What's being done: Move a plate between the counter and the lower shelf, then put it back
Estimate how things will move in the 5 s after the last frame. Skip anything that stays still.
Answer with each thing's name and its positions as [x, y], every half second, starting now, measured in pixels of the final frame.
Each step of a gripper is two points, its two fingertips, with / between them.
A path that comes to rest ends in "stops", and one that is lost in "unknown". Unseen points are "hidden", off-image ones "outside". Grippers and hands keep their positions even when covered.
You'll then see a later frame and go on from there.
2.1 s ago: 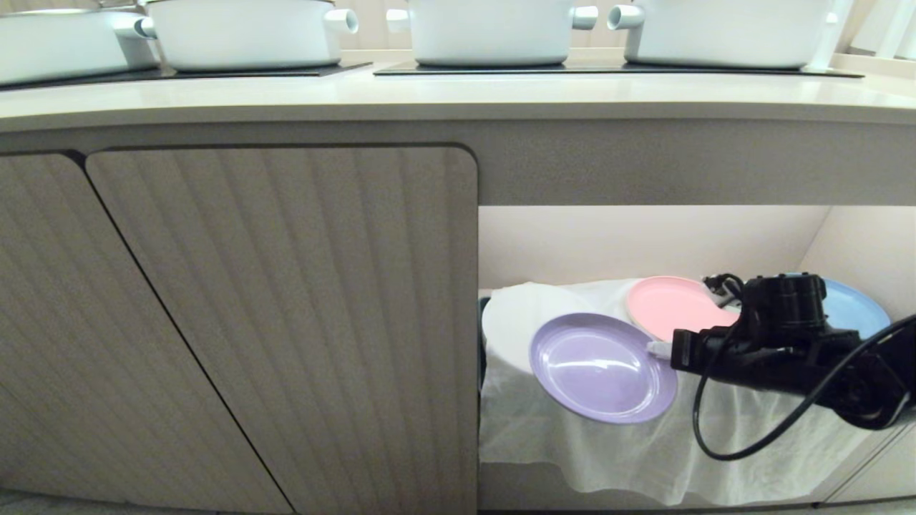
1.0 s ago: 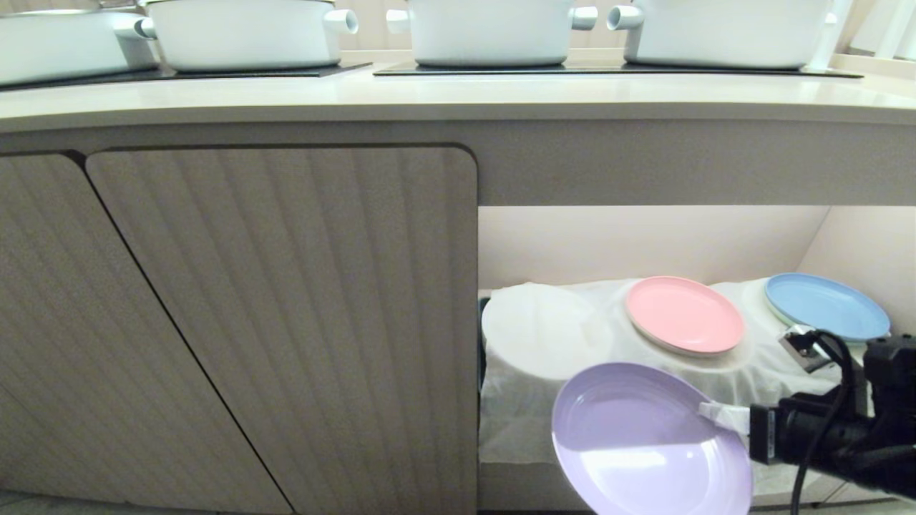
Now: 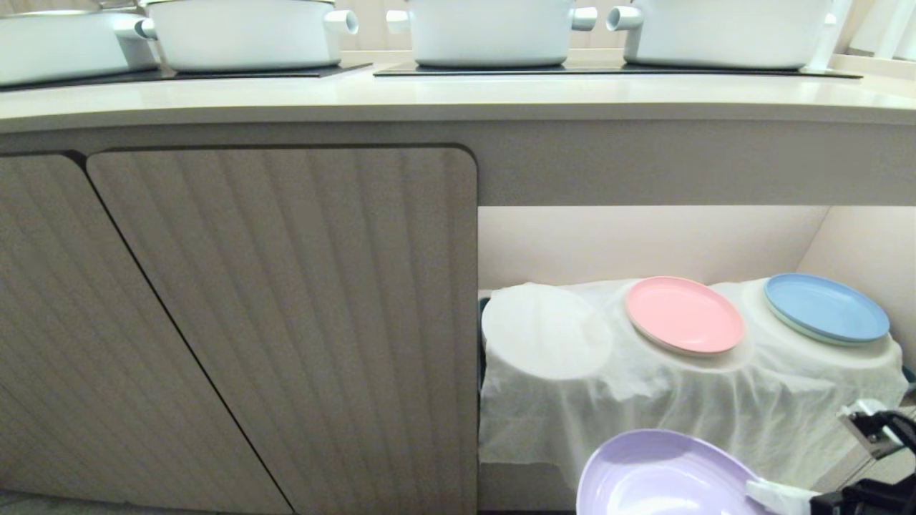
robot's right gripper: [751, 494]/[754, 494] [767, 511]/[771, 511] [767, 493]/[770, 492] [767, 491]/[771, 490] [767, 494]/[771, 494] [766, 495]/[769, 495] [765, 494]/[769, 493] [765, 492]/[768, 491] stops

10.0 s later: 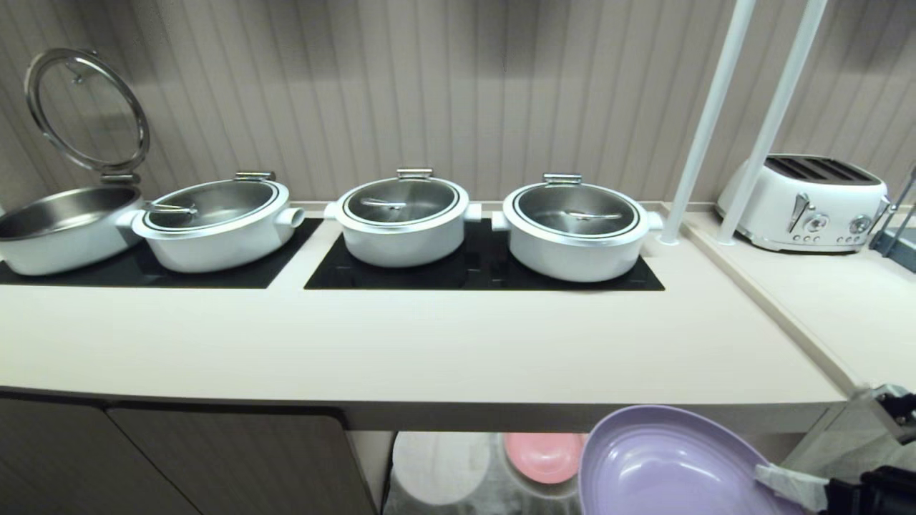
purple plate: [688, 495] [689, 495] [690, 495] [689, 494] [689, 494] [689, 487] [684, 454] [658, 406] [622, 368] [598, 352] [587, 346]
robot's right gripper: [759, 478]/[763, 478] [760, 478]/[763, 478] [760, 478]/[763, 478] [761, 478]/[764, 478] [760, 476]/[764, 476] [760, 474]/[764, 474] [751, 435]/[755, 436] [719, 389]/[723, 390] [676, 355]/[679, 356] [645, 343]/[648, 344] [633, 340]/[636, 341]

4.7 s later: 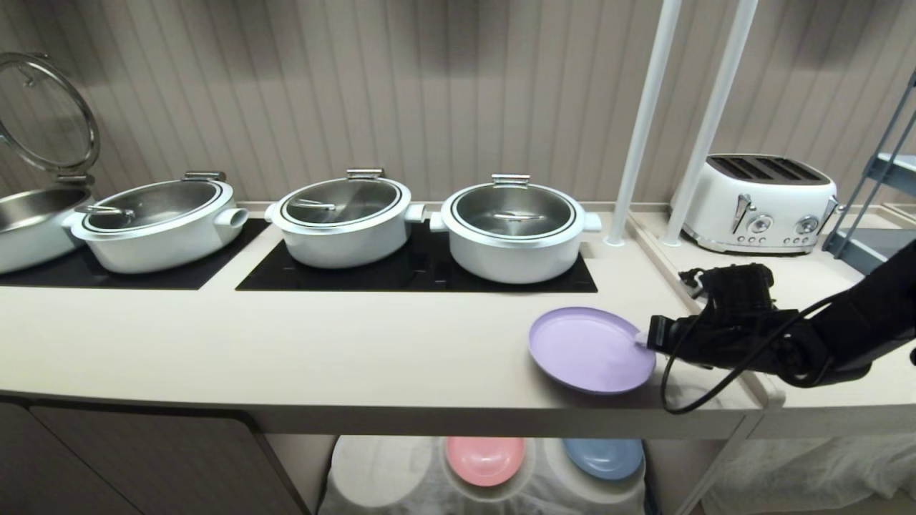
robot's right gripper: [640, 342]/[643, 343] [632, 341]/[635, 342] [631, 344]/[634, 345] [632, 341]/[634, 342] [632, 343]/[635, 343] [620, 336]/[646, 345] [615, 322]/[654, 336] [617, 297]/[661, 310] [623, 275]/[671, 283] [658, 289]/[685, 289] [721, 302]/[723, 302]

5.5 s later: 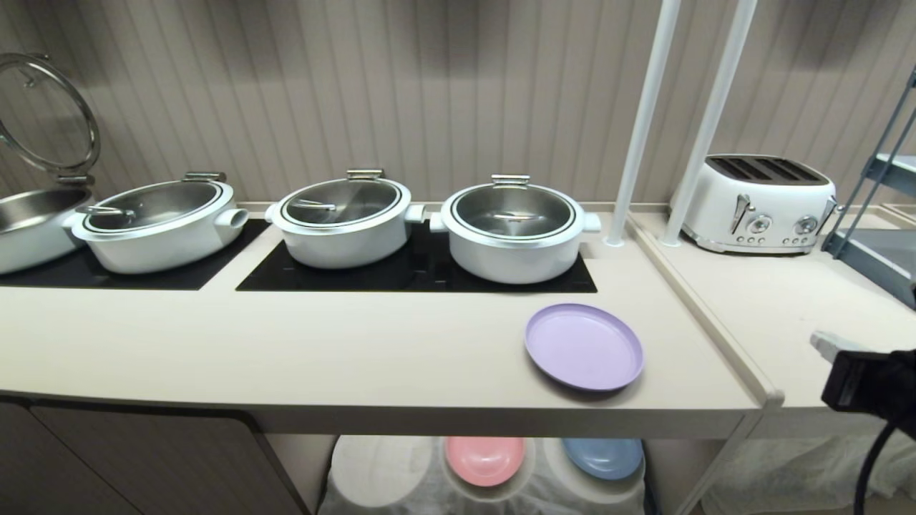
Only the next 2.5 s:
robot's right gripper: [815, 343]/[818, 344] outside outside outside outside outside

